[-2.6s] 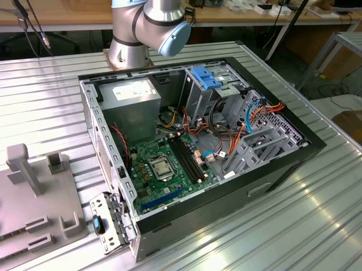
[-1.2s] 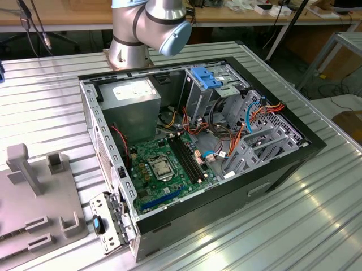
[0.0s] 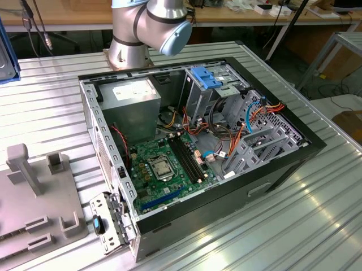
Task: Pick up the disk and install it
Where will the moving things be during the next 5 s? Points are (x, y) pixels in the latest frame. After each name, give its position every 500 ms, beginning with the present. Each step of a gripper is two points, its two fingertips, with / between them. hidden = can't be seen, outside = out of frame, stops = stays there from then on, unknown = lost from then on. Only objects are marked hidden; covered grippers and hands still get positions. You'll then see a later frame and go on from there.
hard disk in blue caddy: (0, 29) (0, 28) (0, 28) (0, 27) (0, 27) (2, 26) (6, 26) (11, 26) (16, 25) (21, 25) (27, 24)

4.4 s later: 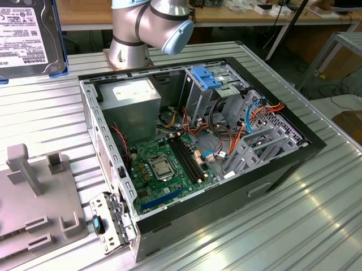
hard disk in blue caddy: (20, 25) (26, 24) (31, 24) (38, 23) (46, 23) (54, 23) (62, 22) (72, 22) (82, 21) (89, 21) (97, 21)

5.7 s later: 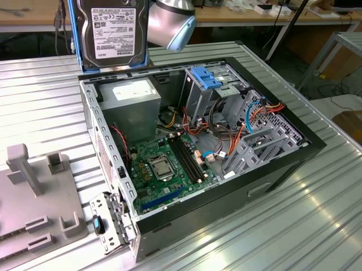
hard disk in blue caddy: (109, 21) (121, 21) (133, 21) (137, 23) (142, 26) (145, 29) (146, 30) (149, 33) (155, 35) (160, 38) (165, 41)
gripper: outside outside outside outside outside outside/(132, 1) outside/(132, 3) outside/(134, 5) outside/(141, 6) (143, 2)/(149, 10) (146, 7)/(153, 16)

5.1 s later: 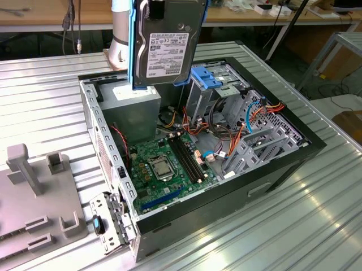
hard disk in blue caddy: (166, 41) (167, 41) (168, 42) (170, 42) (171, 42) (172, 42) (172, 42) (173, 42) (175, 42) (177, 42) (178, 42)
gripper: (147, 8)/(154, 17) (150, 10)/(157, 19) (150, 10)/(157, 19) (151, 10)/(157, 19) (152, 11)/(159, 19) (153, 11)/(160, 19) (154, 11)/(161, 19) (155, 11)/(162, 19) (157, 11)/(164, 19) (159, 11)/(166, 19) (160, 11)/(167, 19)

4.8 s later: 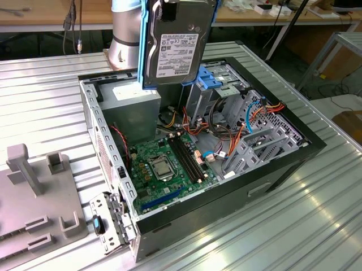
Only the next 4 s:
hard disk in blue caddy: (178, 42) (179, 42) (181, 42) (183, 42) (185, 42) (186, 42) (187, 42) stops
gripper: (159, 11)/(167, 19) (161, 11)/(169, 19) (163, 11)/(170, 20) (165, 11)/(172, 20) (167, 11)/(174, 20) (169, 11)/(176, 20) (170, 12)/(177, 20) (171, 12)/(179, 20) (173, 12)/(181, 20)

